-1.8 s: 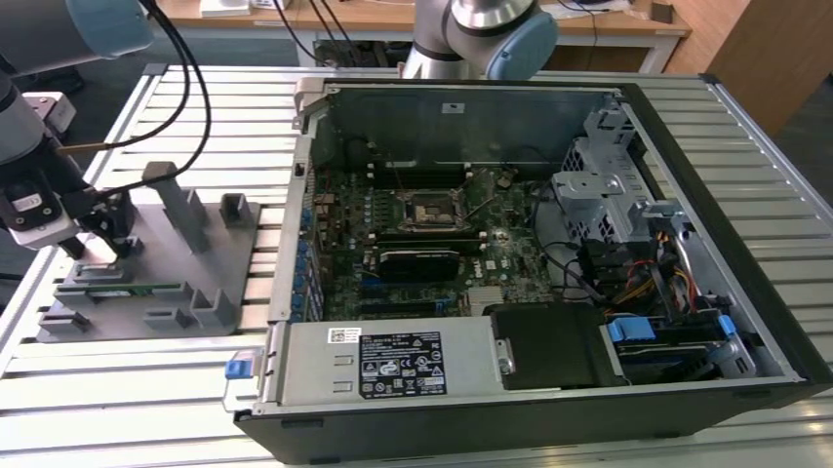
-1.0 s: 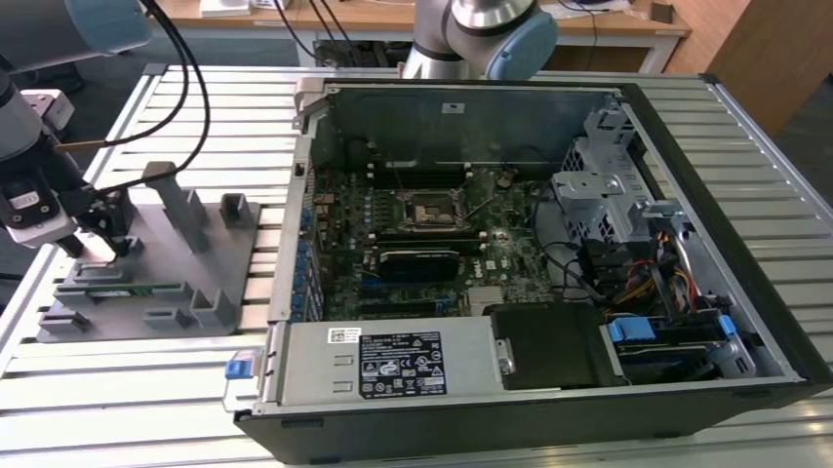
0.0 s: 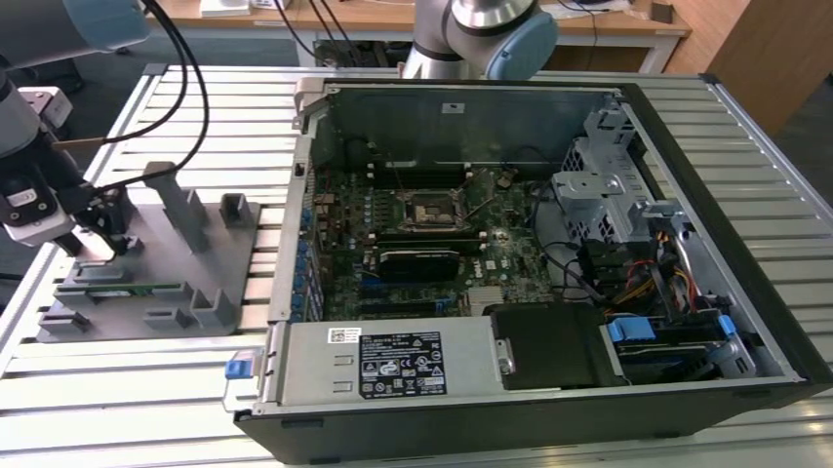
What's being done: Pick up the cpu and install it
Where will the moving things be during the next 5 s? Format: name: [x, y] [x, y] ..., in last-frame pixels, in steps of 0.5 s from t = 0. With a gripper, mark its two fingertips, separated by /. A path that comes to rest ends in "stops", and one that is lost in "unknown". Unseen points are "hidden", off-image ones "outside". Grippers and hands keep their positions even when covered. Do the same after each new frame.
silver square CPU: [94, 247] [93, 245] [91, 243] [90, 242] [87, 238] [84, 235] [82, 232] [79, 229] [76, 226] [73, 224] [71, 221]
gripper: [124, 257]/[86, 259] [122, 256]/[85, 258] [121, 254]/[83, 256] [120, 252]/[81, 254] [118, 250]/[79, 252] [115, 246]/[76, 249] [113, 243]/[73, 245] [110, 240]/[70, 242] [108, 237]/[68, 239] [106, 234]/[66, 236] [104, 231]/[63, 233]

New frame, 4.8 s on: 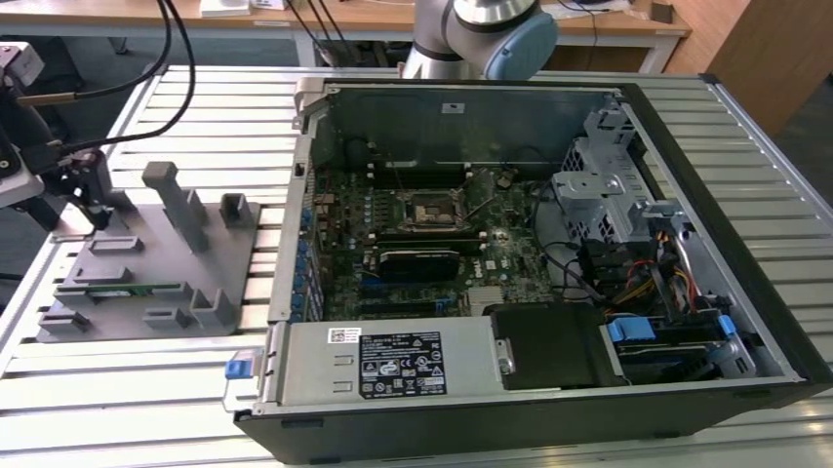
silver square CPU: [72, 222] [69, 220] [67, 217] [65, 215] [62, 212] [60, 209] [58, 206] [56, 204] [54, 201] [51, 198] [48, 195]
gripper: [105, 232]/[64, 234] [103, 229]/[62, 231] [101, 226]/[60, 228] [99, 223]/[58, 225] [97, 220]/[56, 222] [96, 217]/[54, 220] [94, 215]/[52, 217] [92, 212]/[50, 214] [90, 209]/[48, 212] [88, 206]/[45, 209] [86, 204]/[43, 206]

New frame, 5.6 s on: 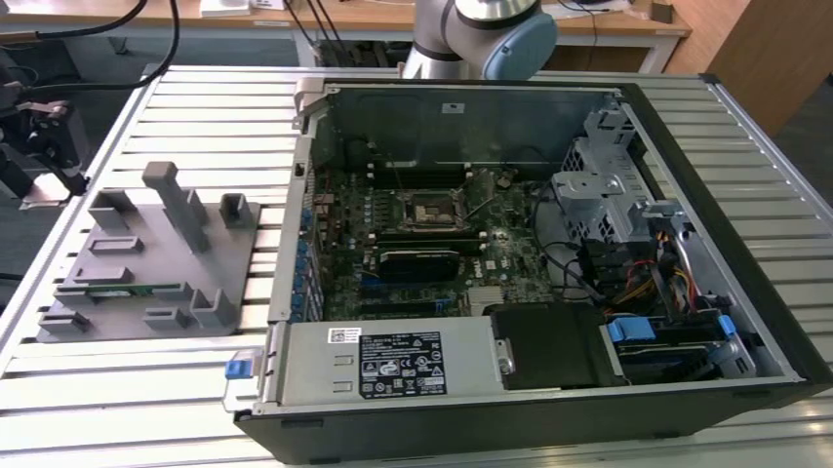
silver square CPU: [46, 191] [44, 189] [42, 187] [39, 185] [37, 182] [34, 179] [32, 176] [27, 170] [23, 164] [20, 160] [17, 155]
gripper: [84, 200]/[40, 202] [82, 198]/[38, 200] [80, 195]/[36, 198] [79, 193]/[34, 195] [77, 190]/[32, 193] [75, 188]/[30, 190] [72, 183]/[27, 185] [68, 178]/[23, 181] [65, 174]/[19, 177] [63, 171]/[16, 173] [60, 167]/[13, 169]

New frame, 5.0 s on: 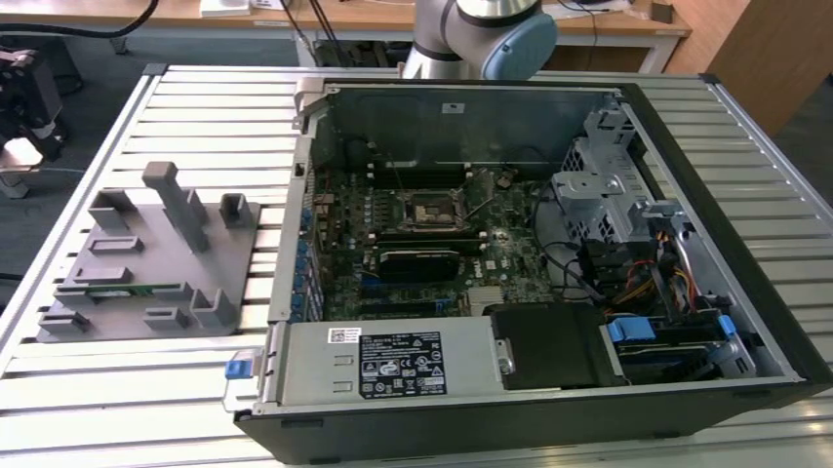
silver square CPU: [17, 155] [14, 152] [12, 148] [9, 144] [6, 140] [2, 134] [0, 127] hidden hidden hidden hidden
gripper: [60, 167]/[13, 169] [58, 164]/[10, 166] [55, 160]/[8, 163] [53, 157]/[5, 159] [50, 153]/[2, 155] [47, 148]/outside [42, 142]/outside [37, 134]/outside [32, 126]/outside [26, 117]/outside [21, 108]/outside

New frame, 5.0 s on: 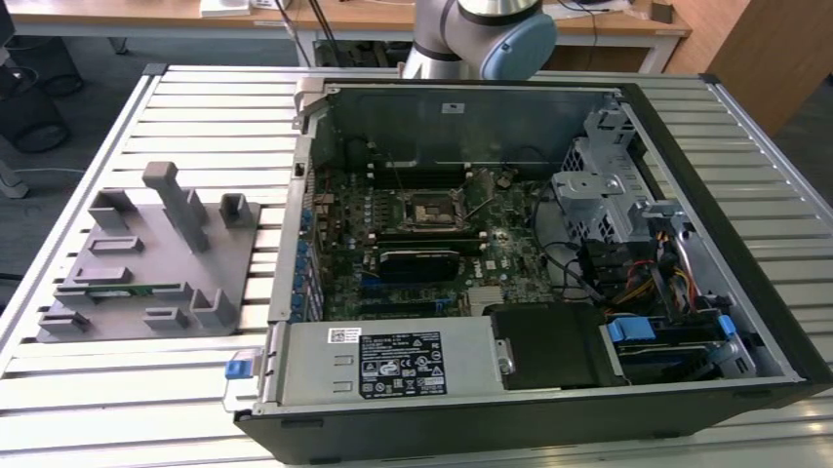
silver square CPU: hidden hidden hidden hidden [0, 91] [1, 91] [4, 91] [10, 91] [18, 91] [26, 91] [34, 91]
gripper: [21, 108]/outside [20, 107]/outside [23, 107]/outside [28, 107]/outside [34, 107]/outside [41, 107]/outside [49, 107]/outside [56, 107]/[4, 109] [65, 107]/[12, 109] [73, 107]/[21, 109] [80, 107]/[28, 109]

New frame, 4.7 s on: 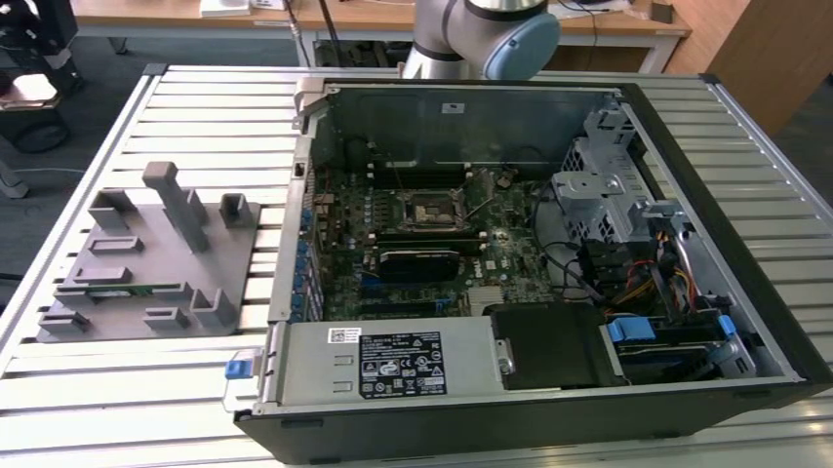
silver square CPU: [29, 91] [37, 91] [45, 91] [53, 91] [61, 91] [69, 91] [75, 91] [81, 91] [86, 91] [93, 91] [99, 91]
gripper: [76, 107]/[24, 109] [83, 107]/[31, 109] [91, 107]/[39, 109] [99, 107]/[47, 109] [107, 107]/[55, 109] [113, 107]/[61, 109] [119, 107]/[67, 109] [124, 107]/[72, 109] [129, 107]/[78, 109] [135, 107]/[84, 109] [142, 107]/[91, 109]

